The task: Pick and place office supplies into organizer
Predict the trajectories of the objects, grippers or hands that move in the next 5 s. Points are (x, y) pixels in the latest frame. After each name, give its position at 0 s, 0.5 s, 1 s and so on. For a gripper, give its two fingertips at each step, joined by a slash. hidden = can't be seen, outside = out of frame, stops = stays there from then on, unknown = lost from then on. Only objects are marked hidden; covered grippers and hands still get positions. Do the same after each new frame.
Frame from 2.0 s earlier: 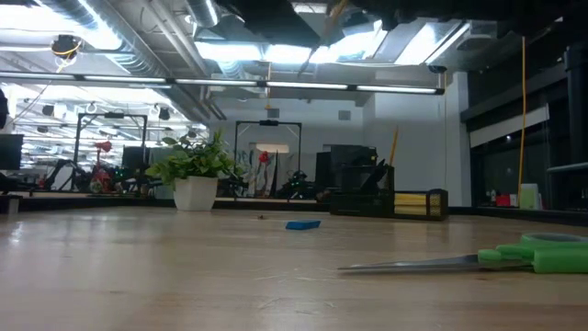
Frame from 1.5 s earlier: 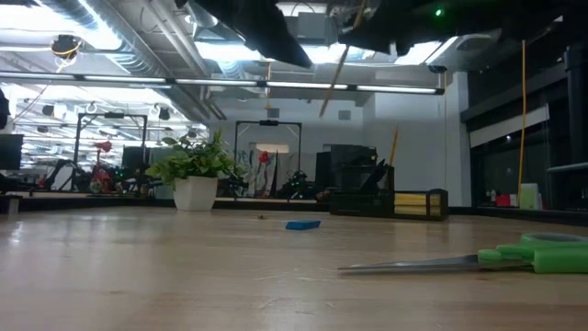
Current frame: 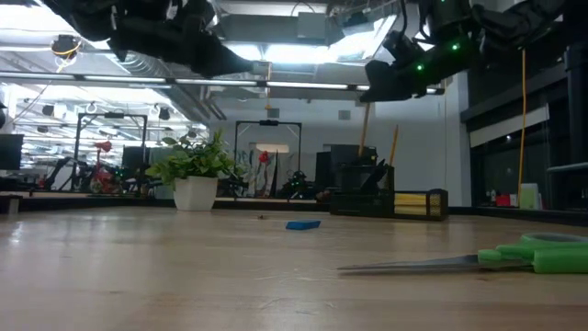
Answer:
yellow pencil: (366, 123) (363, 148) (359, 158) (371, 167) (382, 171) stops
robot's left gripper: (252, 67)/(252, 65) (252, 75)/(252, 73) (251, 76)/(251, 75) (252, 74)/(252, 73) (253, 74)/(252, 72) (250, 106)/(249, 105) (256, 167)/(254, 168) (261, 180)/(257, 181) (261, 180)/(253, 183) (269, 209)/(261, 213) (257, 215)/(249, 218)
robot's right gripper: (360, 98)/(361, 98) (358, 124)/(360, 124) (352, 126)/(353, 126) (351, 129)/(356, 129) (346, 94)/(350, 95) (363, 57)/(363, 57) (367, 61)/(367, 61) (366, 63)/(366, 63) (359, 82)/(359, 82) stops

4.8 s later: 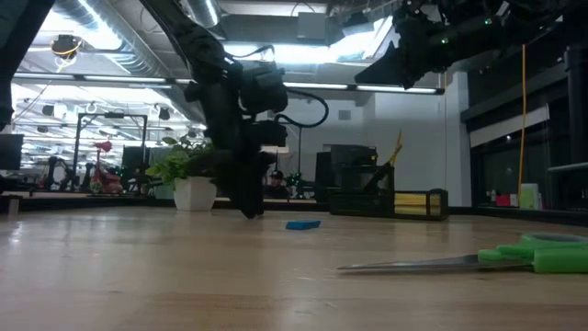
robot's left gripper: (258, 214)/(250, 217) (258, 216)/(249, 218) (264, 216)/(256, 218) (264, 213)/(258, 215) (269, 211)/(265, 211) (274, 209)/(273, 210) (269, 227)/(269, 229) (257, 223)/(259, 224) (260, 222)/(263, 223) (261, 222)/(265, 222) (264, 220)/(269, 222)

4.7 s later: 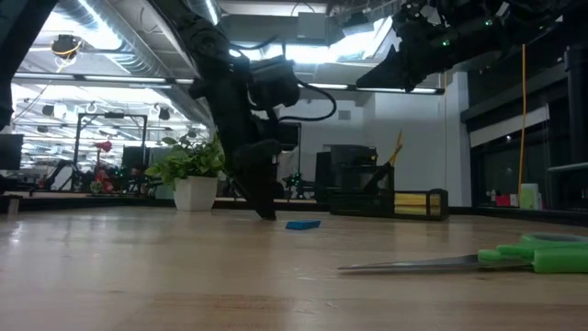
small metal clip: (271, 218) hidden hidden hidden hidden hidden (301, 137) (299, 126) (298, 116) (296, 110) (294, 111)
robot's left gripper: (261, 222)/(266, 223) (266, 220)/(272, 221) (265, 223)/(268, 224) (266, 223)/(267, 224) (273, 208)/(274, 208) (288, 190)/(290, 190) (309, 112)/(311, 110) (310, 100)/(310, 99) (305, 101)/(306, 102) (300, 106)/(300, 107) (296, 109)/(296, 111)
robot's right gripper: (357, 83)/(357, 84) (357, 83)/(357, 84) (357, 84)/(357, 84) (357, 84)/(358, 85) (358, 86)/(358, 86) (358, 86)/(358, 87) (357, 83)/(357, 84) (355, 67)/(355, 69) (322, 75)/(323, 82) (300, 92)/(305, 106) (300, 95)/(307, 109)

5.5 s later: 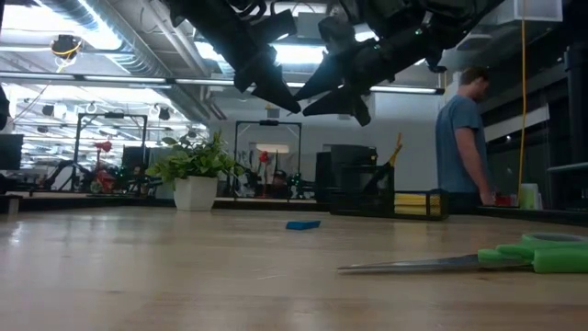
small metal clip: (292, 112) (292, 112) (291, 112) (292, 112) (293, 112) (295, 112) (310, 121) (329, 131) (345, 152) (359, 171) (361, 183)
robot's left gripper: (297, 108)/(297, 110) (297, 107)/(297, 109) (298, 106)/(298, 108) (302, 102)/(302, 104) (302, 102)/(302, 104) (300, 103)/(300, 106) (307, 91)/(307, 95) (293, 64)/(293, 65) (290, 67)/(291, 67) (290, 67)/(291, 66) (297, 68)/(297, 66)
robot's right gripper: (296, 99)/(303, 112) (293, 99)/(301, 114) (293, 100)/(301, 114) (295, 104)/(299, 110) (297, 106)/(298, 108) (297, 108)/(298, 109) (302, 116)/(303, 117) (326, 128)/(327, 129) (348, 145)/(349, 145) (362, 168)/(363, 168) (363, 178)/(364, 178)

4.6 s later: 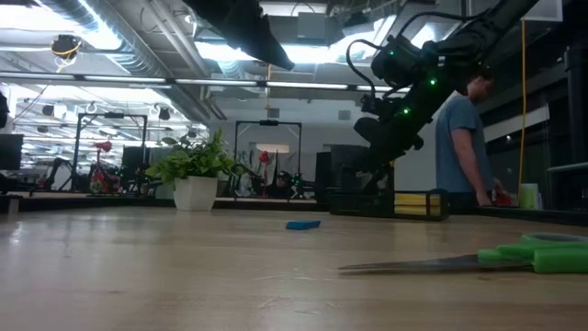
small metal clip: (361, 174) (361, 186) hidden hidden hidden hidden hidden hidden hidden hidden hidden
robot's left gripper: (290, 67)/(291, 66) (296, 71)/(296, 70) (296, 71)/(296, 69) (296, 72)/(296, 70) (289, 98)/(291, 95) (290, 102)/(292, 99) (302, 148)/(310, 145) (296, 191)/(312, 191) (298, 222)/(317, 224) (288, 209)/(305, 214) (284, 216)/(302, 220)
robot's right gripper: (362, 169)/(363, 169) (364, 181)/(364, 181) (367, 182)/(369, 182) (362, 182)/(367, 182) (345, 162)/(345, 162) (346, 120)/(346, 120) (375, 73)/(375, 73) (381, 78)/(381, 79) (384, 86)/(384, 86) (385, 92)/(385, 93) (384, 91)/(384, 92)

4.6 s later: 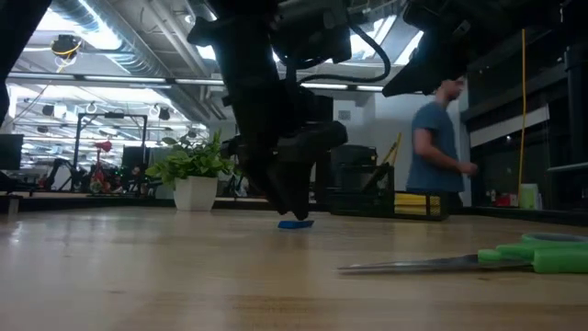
blue eraser: (296, 224) (299, 224) (303, 224) (308, 201) (313, 161) (318, 124) (319, 112) (321, 110) (333, 102) (327, 103) (333, 116)
robot's left gripper: (283, 210)/(300, 216) (283, 222)/(301, 225) (286, 229)/(298, 233) (291, 225)/(297, 229) (306, 171)/(310, 175) (308, 119)/(312, 124) (310, 110)/(313, 116) (311, 107)/(314, 113) (327, 96)/(330, 102) (323, 98)/(326, 104) (276, 104)/(277, 112)
robot's right gripper: (385, 92)/(385, 93) (384, 91)/(384, 92) (384, 91)/(384, 92) (384, 90)/(383, 92) (375, 74)/(374, 77) (372, 64)/(370, 72) (335, 81)/(336, 101) (327, 91)/(328, 110) (327, 93)/(328, 106) (327, 98)/(327, 101) (330, 111)/(330, 113)

